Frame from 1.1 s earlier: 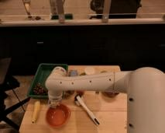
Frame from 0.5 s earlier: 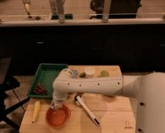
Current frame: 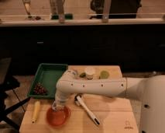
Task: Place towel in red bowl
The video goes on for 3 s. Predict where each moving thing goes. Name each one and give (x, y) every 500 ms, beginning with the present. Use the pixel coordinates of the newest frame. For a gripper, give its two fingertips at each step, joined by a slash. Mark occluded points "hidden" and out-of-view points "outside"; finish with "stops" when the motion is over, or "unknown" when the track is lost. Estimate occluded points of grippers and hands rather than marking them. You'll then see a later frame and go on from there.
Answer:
small grey towel: (57, 107) (57, 107) (57, 107) (58, 107) (58, 110) (58, 113) (58, 116)
robot's right gripper: (56, 108)/(56, 106) (57, 108)/(57, 107) (57, 112)/(57, 103) (58, 117)/(58, 99) stops

